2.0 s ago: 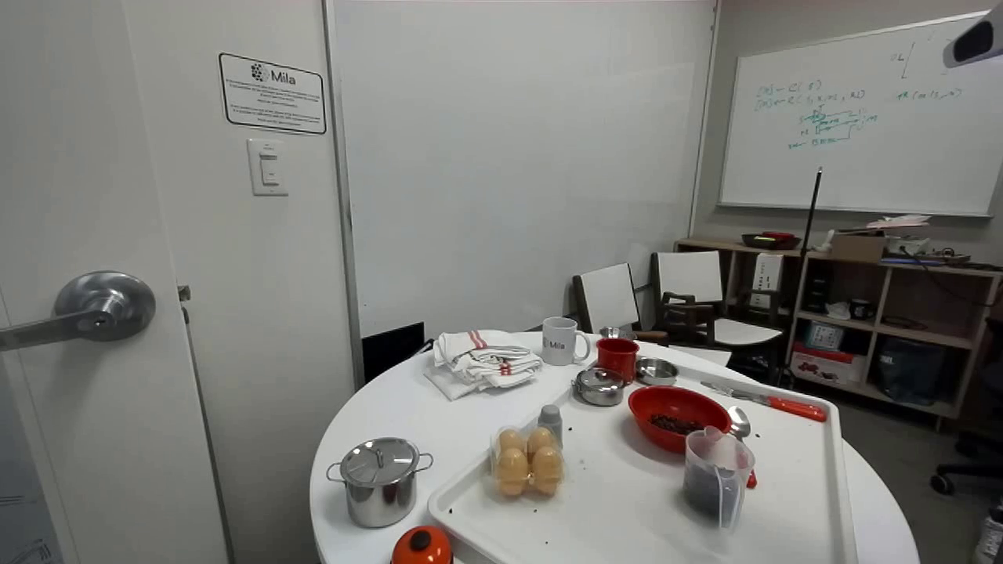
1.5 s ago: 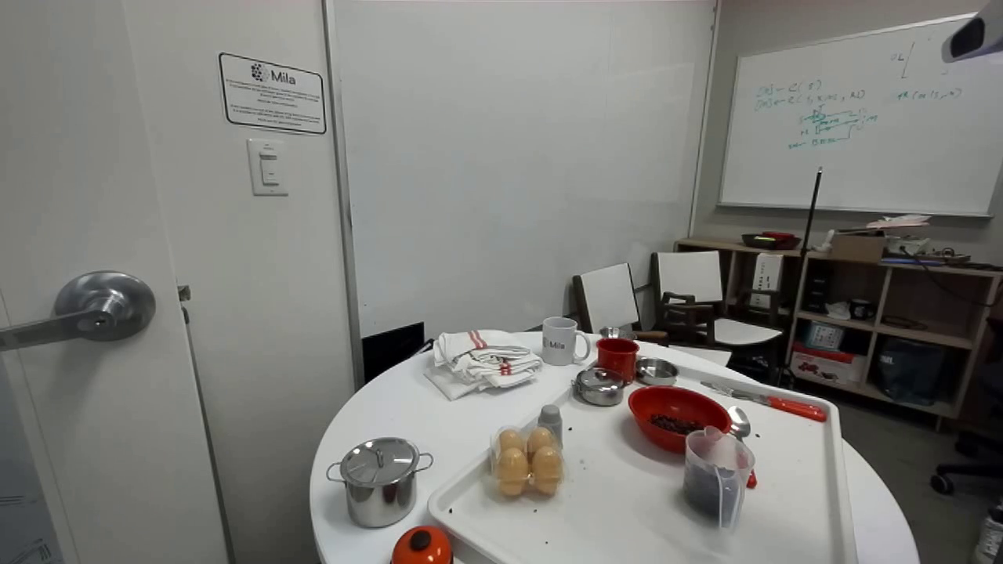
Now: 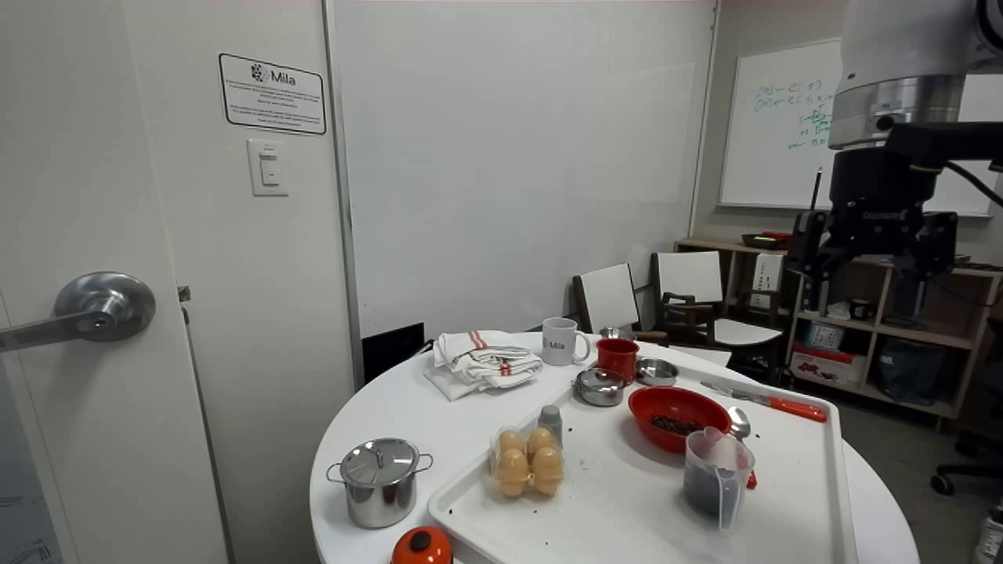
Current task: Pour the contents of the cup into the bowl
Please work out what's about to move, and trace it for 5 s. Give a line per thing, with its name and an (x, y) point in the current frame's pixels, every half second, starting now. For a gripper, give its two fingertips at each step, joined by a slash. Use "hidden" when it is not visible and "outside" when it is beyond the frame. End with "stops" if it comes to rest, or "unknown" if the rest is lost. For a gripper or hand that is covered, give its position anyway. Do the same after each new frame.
clear plastic measuring cup: (718, 476) (718, 476) (718, 476) (718, 476) (718, 476) (718, 476) (718, 476) (718, 476) (722, 475) (711, 455) (691, 422)
gripper: (896, 315)/(814, 315) (849, 358)/(763, 353) (815, 393)/(734, 395) (771, 410)/(695, 408) (764, 411)/(688, 408) (739, 430)/(665, 430) (771, 477)/(695, 483) (781, 518)/(720, 521) (758, 533)/(739, 533) (743, 513)/(724, 513) (720, 461)/(702, 462)

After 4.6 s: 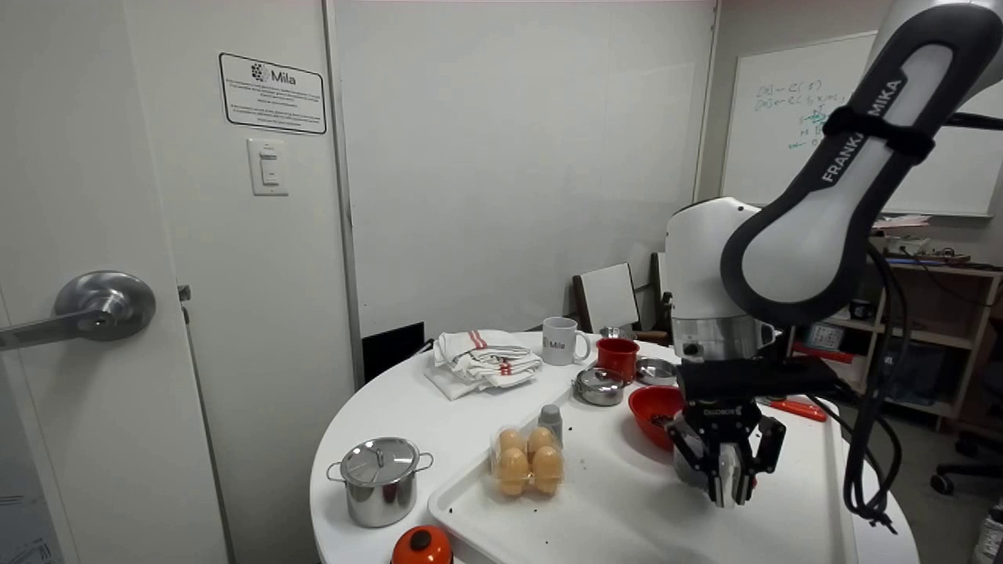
clear plastic measuring cup: (708, 451) (686, 414) (678, 396) (679, 399) (682, 402) (675, 379) (687, 350) (700, 353) (698, 351) (695, 342) (693, 336)
gripper: (738, 503)/(719, 503) (717, 451)/(699, 452) (702, 420)/(685, 422) (703, 423)/(685, 424) (714, 430)/(696, 432) (694, 394)/(676, 394) (706, 348)/(688, 349) (726, 335)/(707, 337) (720, 322)/(702, 326) (717, 304)/(700, 308) (714, 293)/(696, 296)

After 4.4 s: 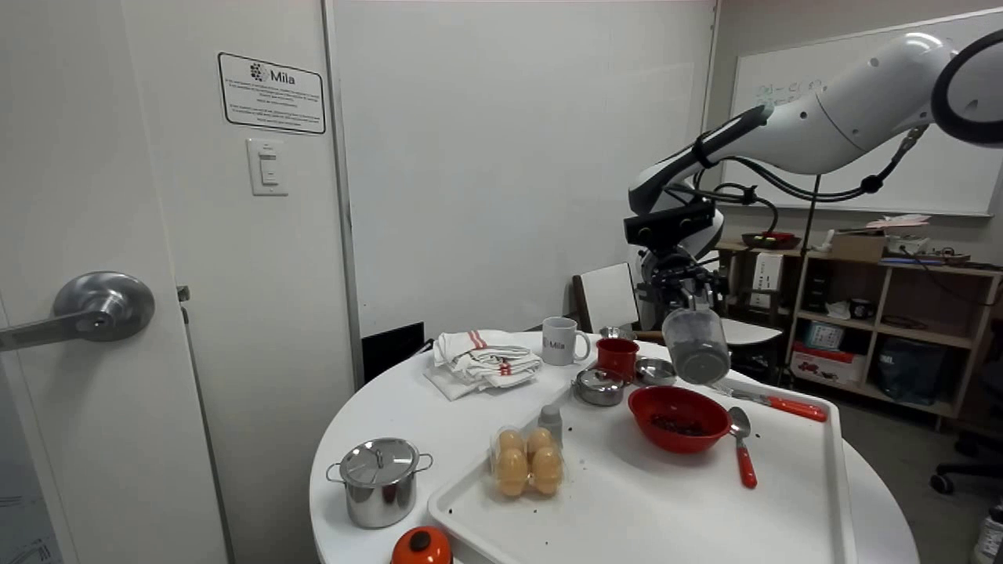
clear plastic measuring cup: (696, 343) (694, 337) (692, 331) (689, 324) (686, 318) (678, 326) (666, 343) (654, 359) (629, 365) (596, 365) (572, 363)
gripper: (717, 307)/(699, 311) (715, 295)/(698, 298) (712, 285)/(695, 287) (710, 277)/(693, 280) (705, 269)/(688, 271) (703, 266)/(687, 268) (699, 275)/(682, 277) (672, 316)/(655, 319) (625, 352)/(610, 355) (587, 368)/(573, 368) (575, 389)/(561, 389)

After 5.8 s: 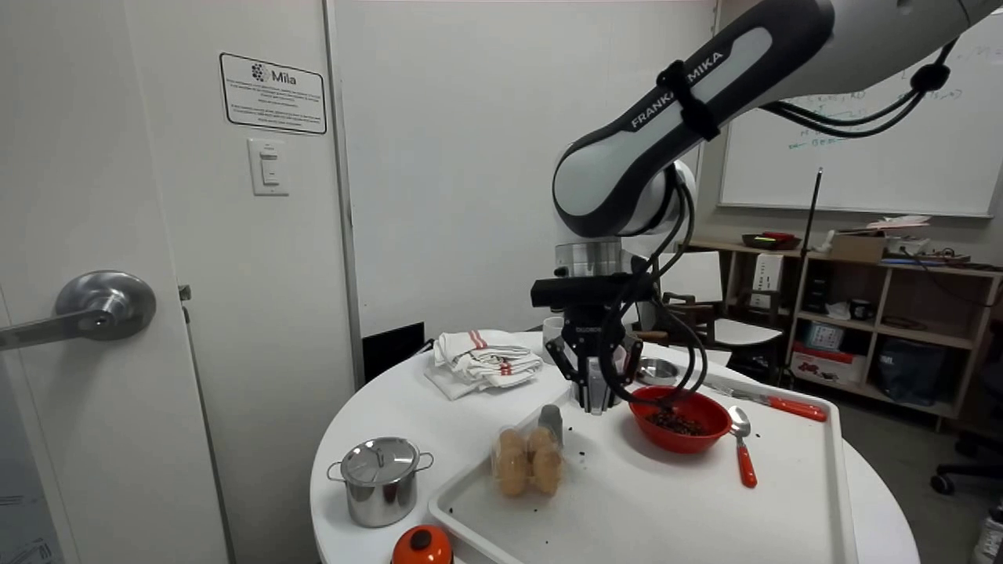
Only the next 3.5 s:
clear plastic measuring cup: (596, 379) (601, 402) (619, 444) (633, 461) stops
gripper: (607, 411)/(591, 410) (614, 436)/(598, 436) (643, 486)/(626, 488) (658, 506)/(641, 509) (669, 502)/(627, 510) (676, 482)/(608, 495) (675, 429)/(610, 442) (685, 389)/(627, 403)

